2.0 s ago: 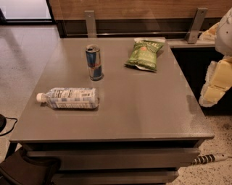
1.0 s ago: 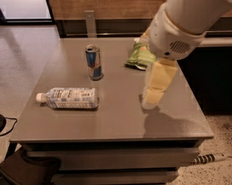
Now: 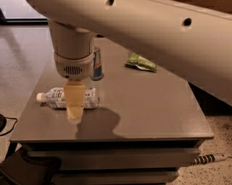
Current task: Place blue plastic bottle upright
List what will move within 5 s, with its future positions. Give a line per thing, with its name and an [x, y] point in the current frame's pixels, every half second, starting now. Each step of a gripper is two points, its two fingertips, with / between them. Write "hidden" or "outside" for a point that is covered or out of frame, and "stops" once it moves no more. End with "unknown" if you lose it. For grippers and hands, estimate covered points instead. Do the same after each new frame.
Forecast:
clear plastic water bottle: [70, 98] [70, 98] [70, 98] [70, 98] [70, 98] [69, 99] [69, 100] [71, 95] [77, 84] [81, 77] [84, 70]
robot gripper with yellow fingers: [75, 122]/[82, 54] [71, 118]/[80, 61] [67, 115]/[79, 67] [65, 115]/[78, 77] [66, 117]/[77, 87] [68, 112]/[74, 94] [67, 112]/[74, 95] [69, 107]/[75, 90] [75, 97]/[80, 79] [77, 90]/[83, 73] [80, 83]/[86, 66]

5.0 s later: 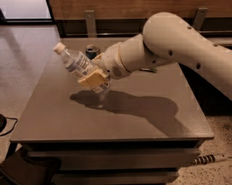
clear plastic water bottle: [84, 70] [85, 71] [86, 73] [82, 75] [79, 73] [78, 74] [79, 78] [79, 78] [79, 78] [78, 78] [77, 78]
robot gripper with yellow fingers: [80, 83]/[86, 66] [79, 85]/[86, 67] [79, 87]/[85, 68] [73, 87]/[81, 70] [69, 86]/[78, 69] [68, 86]/[77, 70] [69, 88]/[78, 74] [69, 89]/[79, 75] [69, 89]/[79, 75] [68, 89]/[78, 75] [66, 91]/[77, 74]

